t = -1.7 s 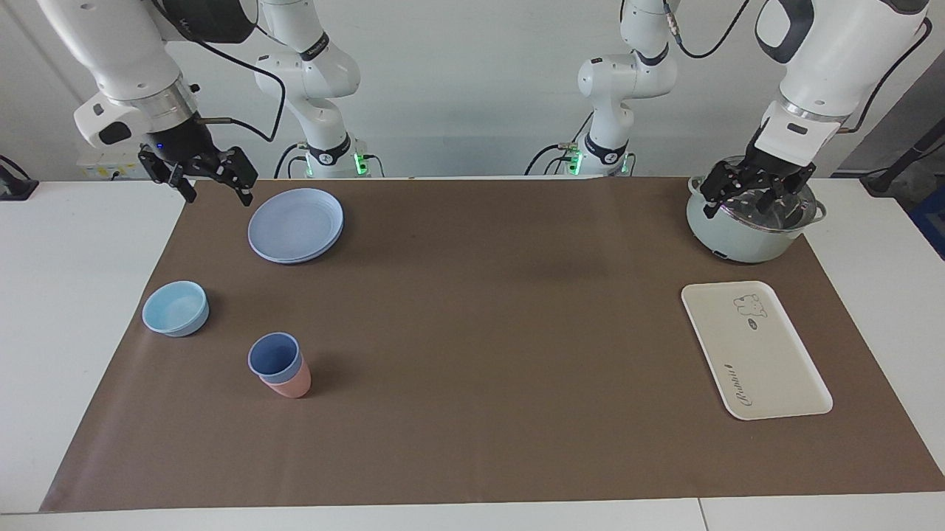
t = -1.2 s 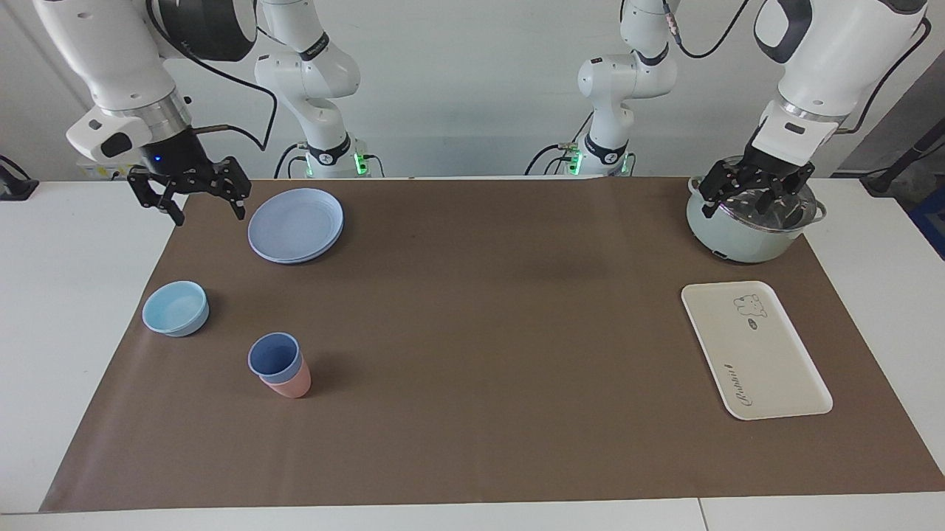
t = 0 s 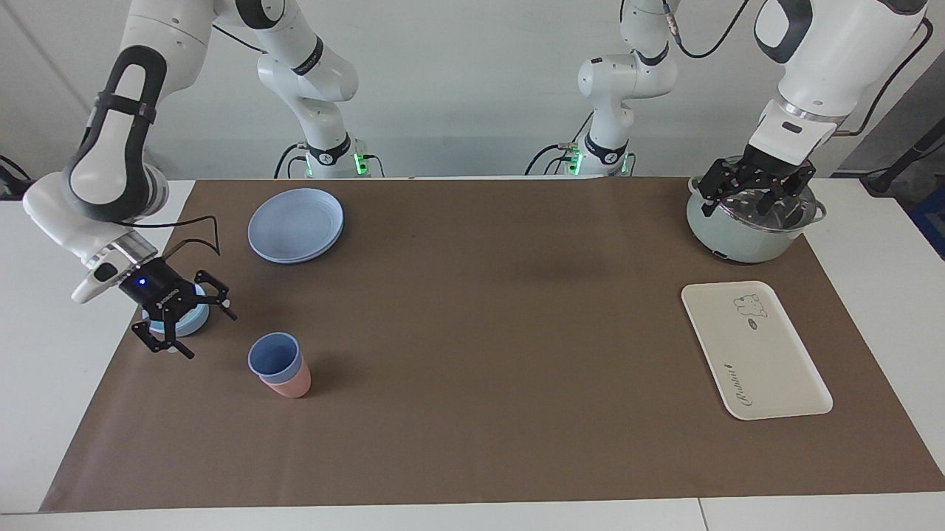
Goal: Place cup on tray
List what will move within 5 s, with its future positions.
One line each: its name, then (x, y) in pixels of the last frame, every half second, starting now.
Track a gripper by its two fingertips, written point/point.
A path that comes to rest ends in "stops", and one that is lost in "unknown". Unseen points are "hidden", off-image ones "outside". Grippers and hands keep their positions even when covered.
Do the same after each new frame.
blue cup: (281, 363) (281, 363) (283, 364) (287, 366) (287, 364) (288, 362) (286, 362) (301, 351) (326, 321) (374, 285) (404, 265)
pink cup: (285, 373) (285, 373) (287, 373) (290, 373) (291, 372) (292, 371) (289, 371) (304, 358) (322, 328) (362, 290) (387, 269)
robot's left gripper: (709, 212)/(760, 211) (709, 212)/(760, 211) (710, 212)/(760, 211) (709, 212)/(760, 211) (707, 212)/(758, 211) (707, 212)/(758, 211) (707, 212)/(758, 211) (707, 212)/(758, 211) (701, 218)/(750, 219) (568, 248)/(603, 253) (470, 255)/(504, 261)
robot's right gripper: (194, 356)/(234, 321) (221, 384)/(260, 349) (240, 389)/(278, 354) (259, 387)/(295, 353) (261, 385)/(297, 351) (276, 387)/(312, 353) (285, 389)/(315, 361) (292, 382)/(327, 356) (303, 355)/(338, 327) (349, 306)/(376, 277) (379, 288)/(401, 261)

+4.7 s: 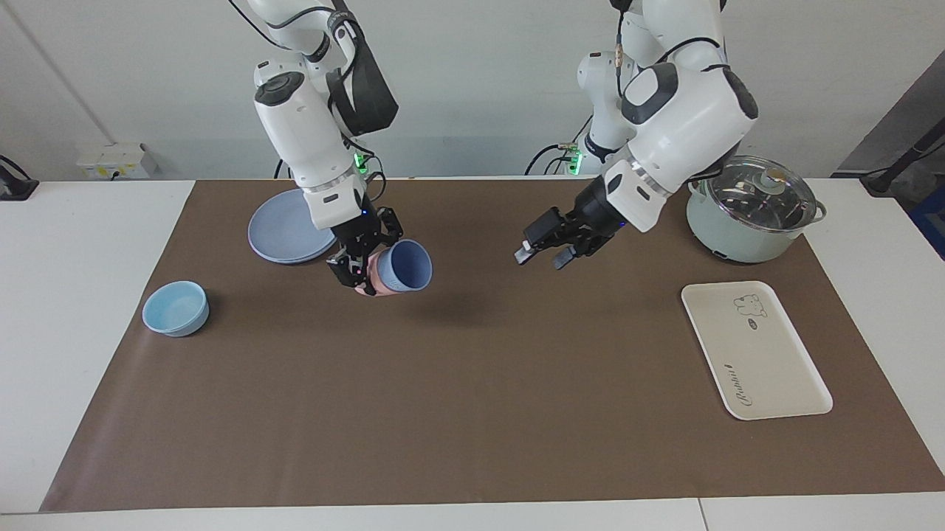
blue cup: (400, 268) (407, 262) (412, 260) (420, 254) (460, 262) (604, 308) (737, 311) (783, 315) (771, 327) stops
pink cup: (385, 273) (388, 266) (391, 263) (394, 261) (391, 262) (372, 270) (311, 294) (264, 331) (255, 354) (262, 365) (270, 360)
robot's left gripper: (522, 259)/(555, 264) (444, 252)/(479, 258) (415, 246)/(445, 250) (428, 254)/(431, 254) (476, 260)/(478, 260) (622, 309)/(624, 308) (763, 308)/(766, 308) (806, 312)/(809, 311) (789, 324)/(792, 323) (780, 323)/(802, 319) (776, 284)/(823, 283)
robot's right gripper: (372, 294)/(396, 266) (376, 287)/(398, 259) (380, 284)/(402, 256) (384, 281)/(406, 254) (385, 282)/(406, 254) (358, 292)/(384, 265) (292, 318)/(326, 286) (255, 354)/(293, 325) (240, 375)/(279, 350) (251, 385)/(287, 361) (258, 378)/(293, 354)

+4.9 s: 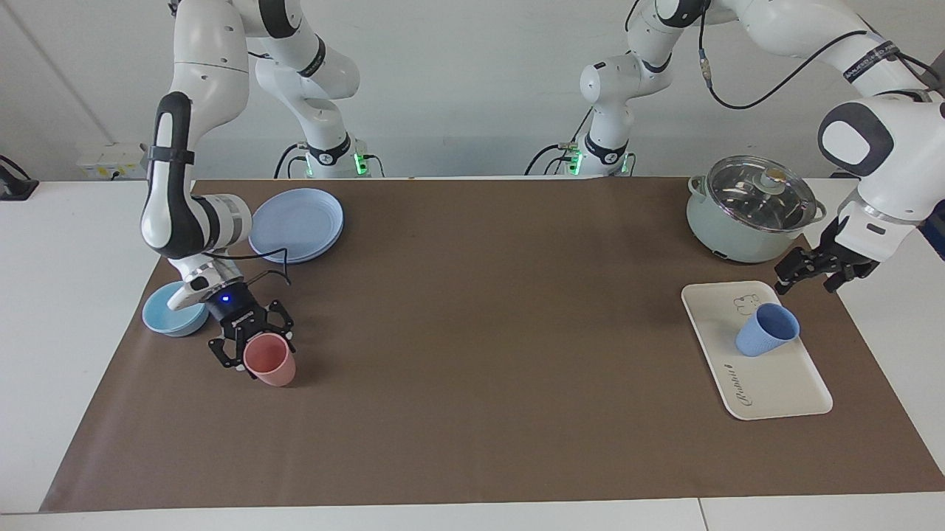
robot's left gripper: (783, 291)/(829, 289) (737, 236)/(792, 236) (713, 189)/(767, 189) (697, 195)/(750, 194) stops
robot's right gripper: (259, 378)/(294, 355) (250, 377)/(292, 349) (245, 373)/(288, 345) (231, 365)/(279, 340) (226, 358)/(276, 329) (212, 328)/(263, 299) (183, 265)/(241, 253) (192, 214)/(243, 217) (185, 205)/(235, 208) stops

